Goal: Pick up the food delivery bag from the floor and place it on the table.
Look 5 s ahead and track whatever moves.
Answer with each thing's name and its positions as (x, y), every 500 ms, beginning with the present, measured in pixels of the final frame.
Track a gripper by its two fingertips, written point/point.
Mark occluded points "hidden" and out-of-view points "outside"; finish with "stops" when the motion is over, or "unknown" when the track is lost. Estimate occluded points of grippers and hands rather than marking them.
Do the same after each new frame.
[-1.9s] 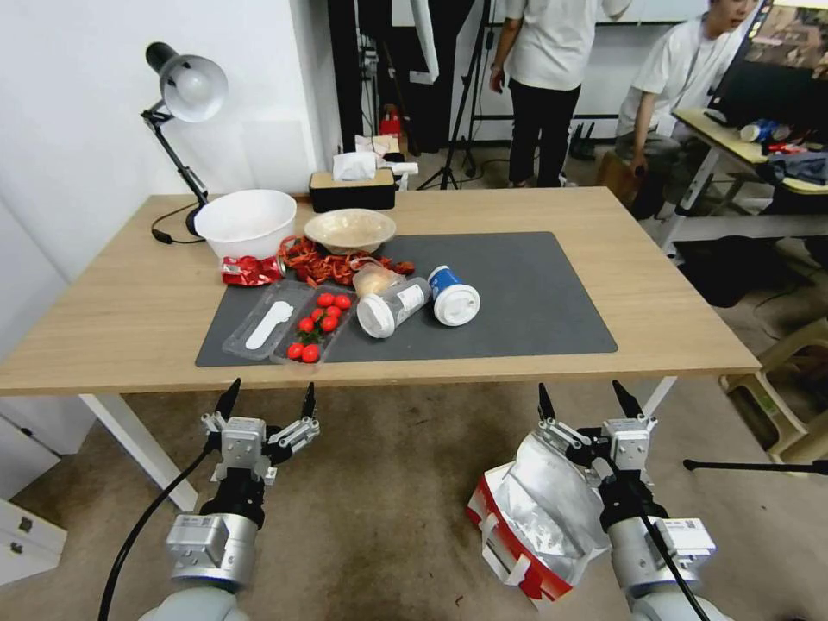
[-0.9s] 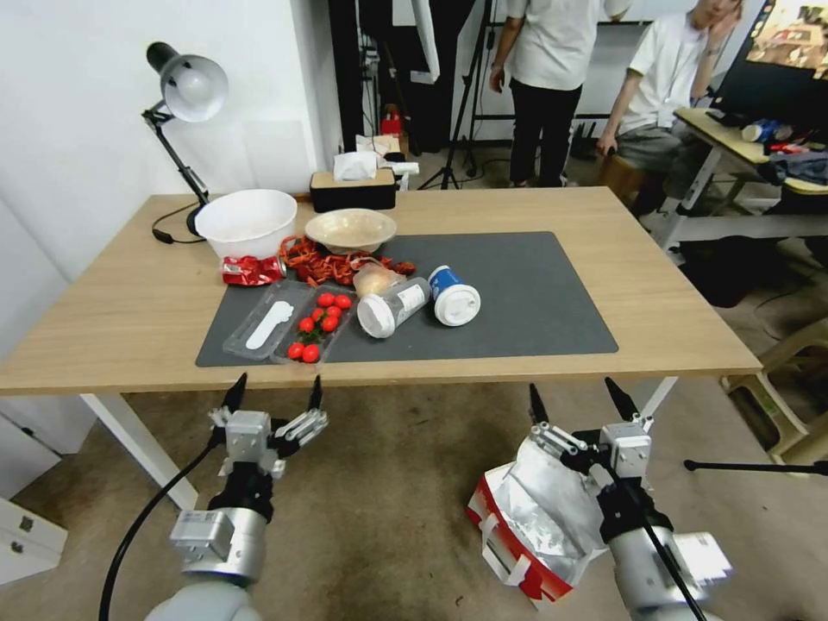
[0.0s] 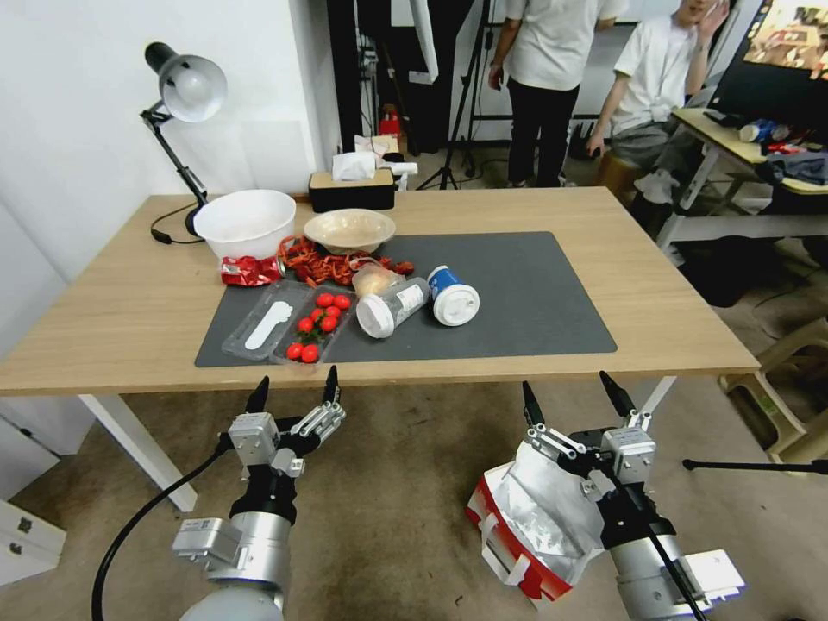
red and white delivery bag: (538, 520) (539, 518) (541, 516) (544, 513) (547, 509) (550, 507) (553, 504) (557, 500) (559, 498) (562, 495) (565, 492)
robot's left gripper: (271, 377)/(335, 367) (271, 381)/(334, 370) (270, 384)/(333, 375) (268, 387)/(332, 382) (265, 388)/(330, 384) (265, 391)/(330, 387) (266, 392)/(331, 389) (267, 395)/(331, 392) (265, 396)/(328, 395) (264, 396)/(328, 400) (265, 399)/(328, 403)
robot's right gripper: (601, 373)/(527, 384) (598, 375)/(525, 385) (597, 376)/(524, 387) (594, 381)/(523, 391) (591, 385)/(522, 396) (589, 387)/(520, 398) (586, 391)/(518, 403) (584, 394)/(517, 406) stops

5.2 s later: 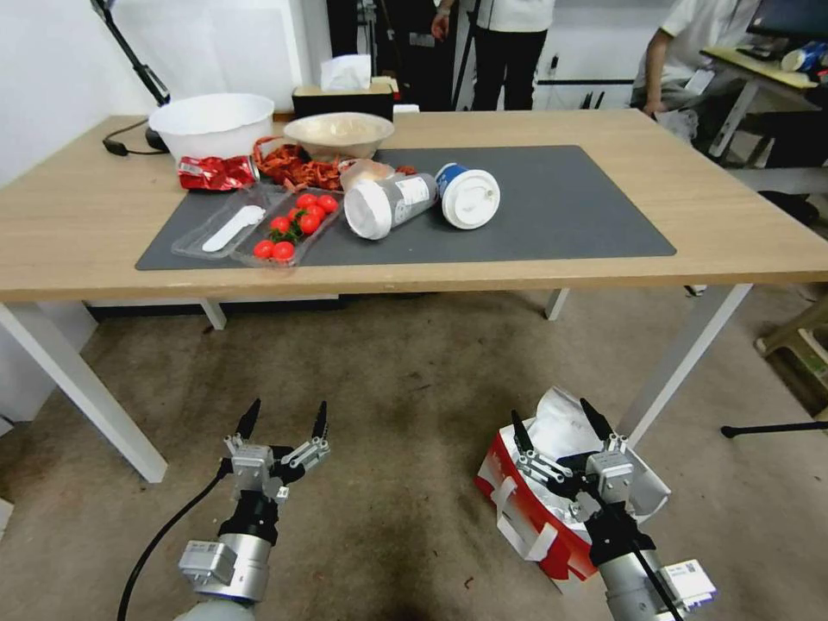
red and white delivery bag: (567, 490) (571, 486) (574, 483) (578, 479) (582, 475) (586, 471) (589, 467) (592, 463) stops
robot's right gripper: (582, 401)/(515, 413) (584, 400)/(517, 412) (582, 401)/(516, 413) (580, 402)/(515, 414) (580, 403)/(514, 415) (580, 404)/(514, 416) (580, 405)/(515, 417) (579, 406)/(514, 418) (581, 407)/(516, 420) (626, 387)/(565, 406) (687, 376)/(634, 399)

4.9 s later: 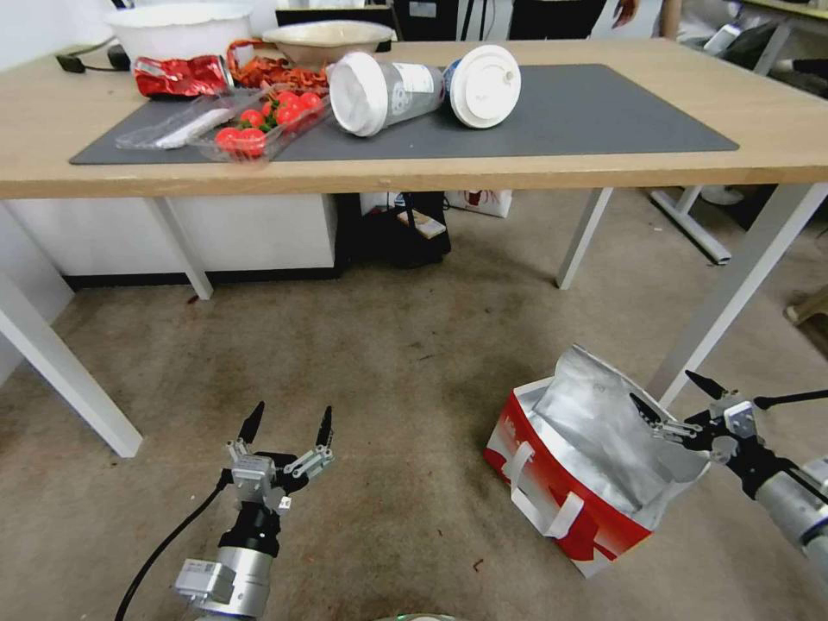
red and white delivery bag: (594, 462) (594, 462) (593, 462) (592, 462) (590, 461) (588, 460) (585, 465) (579, 494) (572, 509) (561, 505) (552, 516)
robot's left gripper: (266, 402)/(330, 407) (271, 408)/(336, 412) (266, 409)/(332, 413) (262, 408)/(327, 411) (259, 410)/(324, 412) (255, 407)/(321, 408) (252, 407)/(317, 407) (246, 405)/(312, 404) (243, 404)/(310, 403) (235, 403)/(303, 399) (232, 400)/(300, 395)
robot's right gripper: (686, 373)/(632, 395) (680, 401)/(640, 432) (681, 413)/(640, 442) (678, 419)/(640, 447) (666, 420)/(648, 433) (659, 432)/(659, 432) (649, 425)/(648, 425) (613, 420)/(613, 420) (597, 403)/(597, 403) (594, 396)/(594, 396) (579, 404)/(579, 404)

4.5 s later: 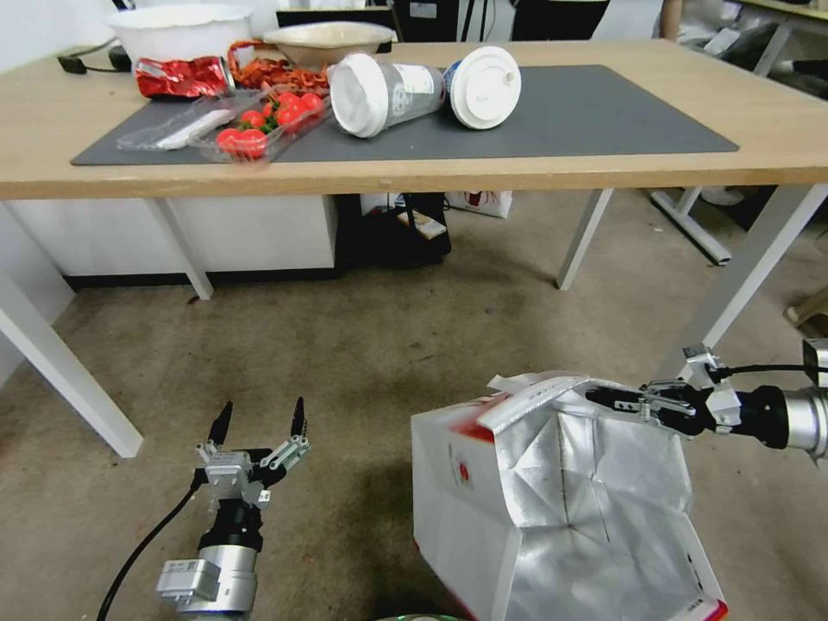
red and white delivery bag: (561, 505) (552, 516) (543, 528) (545, 530) (543, 534) (543, 536) stops
robot's right gripper: (594, 396)/(594, 396) (579, 404)/(579, 404) (575, 425)/(575, 425) (575, 429)/(575, 429) (573, 435)/(573, 435) (573, 437)/(573, 437) (576, 437)/(576, 437) stops

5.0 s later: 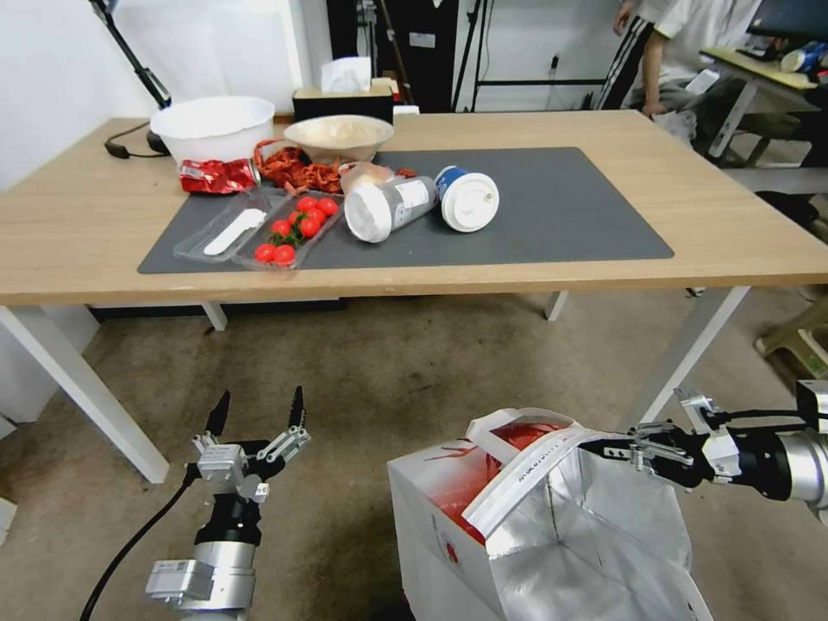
red and white delivery bag: (546, 541) (547, 541) (547, 541) (547, 541) (547, 542) (547, 543) (547, 543) (547, 543) (547, 543) (549, 541) (558, 516)
robot's left gripper: (232, 392)/(301, 388) (230, 393)/(299, 388) (230, 392)/(299, 386) (228, 390)/(297, 385) (227, 389)/(297, 384) (227, 389)/(297, 383) (226, 388)/(295, 382) (226, 387)/(295, 381) (222, 389)/(291, 381) (218, 387)/(287, 378) (214, 387)/(284, 378)

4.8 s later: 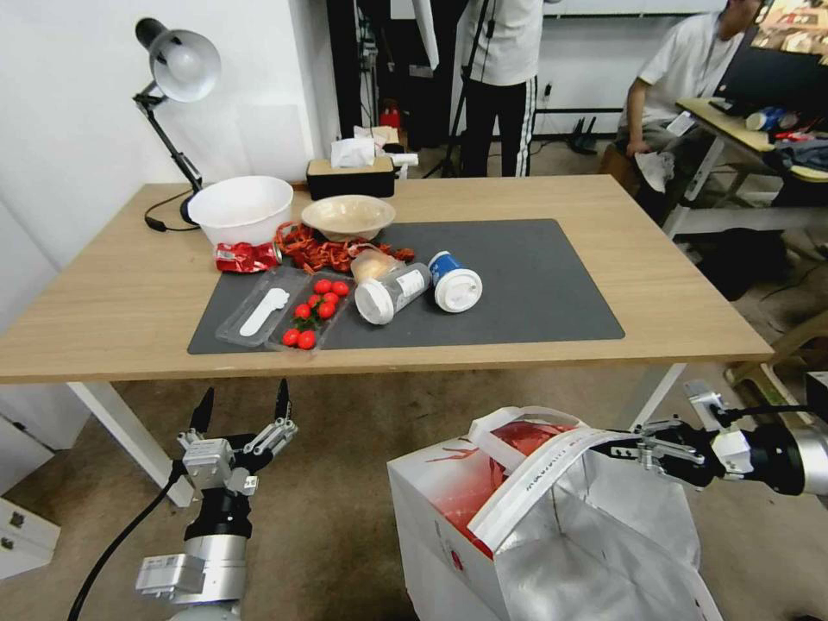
red and white delivery bag: (551, 540) (569, 482) (587, 424) (605, 366) (614, 314) (623, 263) (628, 221) (619, 219) (617, 214) (627, 210) (654, 223)
robot's right gripper: (582, 444)/(582, 444) (619, 420)/(619, 420) (672, 404)/(672, 405) (696, 257)/(696, 257) (709, 152)/(709, 152) (745, 174)/(745, 173) (736, 194)/(736, 194) (731, 187)/(731, 186) (730, 178)/(730, 177) (763, 163)/(739, 148) (796, 163)/(741, 147)

